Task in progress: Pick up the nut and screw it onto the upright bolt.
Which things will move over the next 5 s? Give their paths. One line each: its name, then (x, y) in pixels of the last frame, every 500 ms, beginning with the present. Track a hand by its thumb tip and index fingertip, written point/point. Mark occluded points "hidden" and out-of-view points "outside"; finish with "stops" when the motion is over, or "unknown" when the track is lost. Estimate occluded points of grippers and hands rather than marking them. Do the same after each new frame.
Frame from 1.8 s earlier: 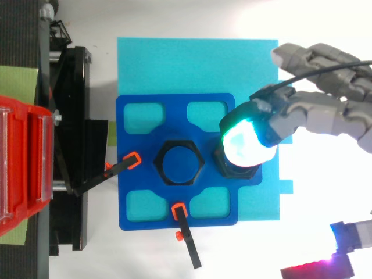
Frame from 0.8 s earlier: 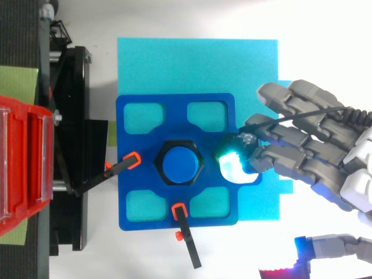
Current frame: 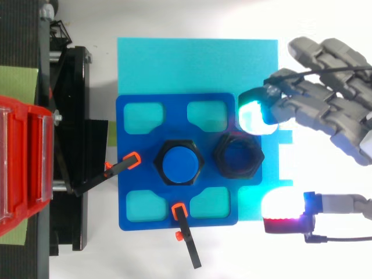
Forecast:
five-fingered robot hand: (276, 201)/(252, 123) (275, 195)/(255, 115) (274, 190)/(257, 108) (266, 195)/(253, 116) (259, 205)/(246, 127) (249, 210)/(235, 133) (247, 207)/(234, 130) (249, 202)/(237, 126) (251, 198)/(240, 124) (251, 194)/(243, 119) (254, 187)/(251, 110)

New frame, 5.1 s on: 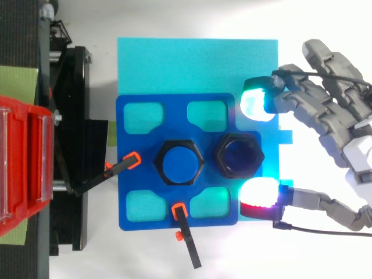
black hex nut: (238, 156) (238, 156) (238, 156) (238, 156) (238, 156) (239, 161) (240, 163) (241, 159) (242, 158) (247, 167) (256, 171)
five-fingered robot hand: (255, 187)/(253, 110) (252, 200)/(250, 121) (248, 206)/(248, 126) (242, 208)/(242, 128) (241, 204)/(242, 126) (242, 200)/(243, 131) (242, 196)/(244, 133) (241, 192)/(247, 129) (243, 190)/(249, 127) (251, 202)/(252, 135) (262, 212)/(259, 133)

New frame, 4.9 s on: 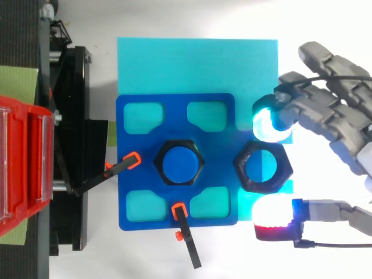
black hex nut: (263, 167) (227, 186) (175, 216) (168, 202) (175, 184) (179, 175) (182, 167) stops
five-fingered robot hand: (267, 205)/(267, 131) (241, 240)/(227, 140) (200, 258)/(163, 174) (193, 237)/(154, 164) (198, 218)/(161, 149) (202, 208)/(167, 140) (204, 199)/(171, 131) (204, 195)/(172, 126) stops

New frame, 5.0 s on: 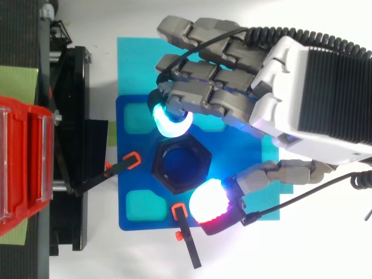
five-fingered robot hand: (204, 195)/(172, 128) (204, 195)/(174, 127) (205, 195)/(175, 127) (205, 195)/(175, 127) (204, 196)/(175, 128) (204, 198)/(174, 130) (204, 198)/(175, 130) (206, 200)/(175, 130) (206, 201)/(162, 122) (205, 211)/(148, 123) (198, 249)/(129, 160)

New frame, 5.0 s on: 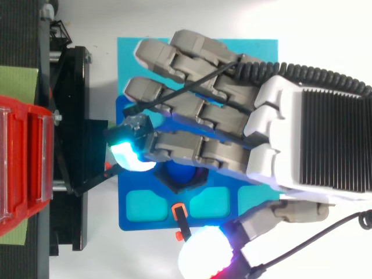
five-fingered robot hand: (198, 249)/(129, 160) (201, 246)/(134, 160) (204, 243)/(139, 160) (208, 240)/(144, 159) (206, 212)/(160, 141) (208, 181)/(187, 128) (209, 175)/(170, 118) (198, 197)/(121, 123) (182, 210)/(127, 151) (181, 198)/(146, 149) (183, 175)/(154, 129)

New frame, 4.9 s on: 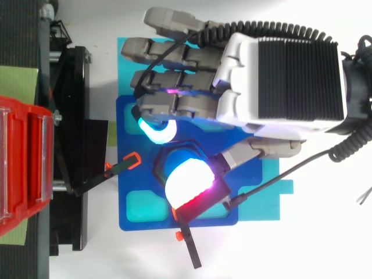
five-fingered robot hand: (183, 178)/(158, 134) (183, 161)/(138, 108) (181, 156)/(117, 94) (172, 194)/(105, 130) (174, 215)/(127, 159) (176, 211)/(140, 160) (178, 194)/(140, 141) (179, 185)/(131, 128) (178, 187)/(126, 125) (177, 208)/(137, 148) (178, 195)/(151, 143)

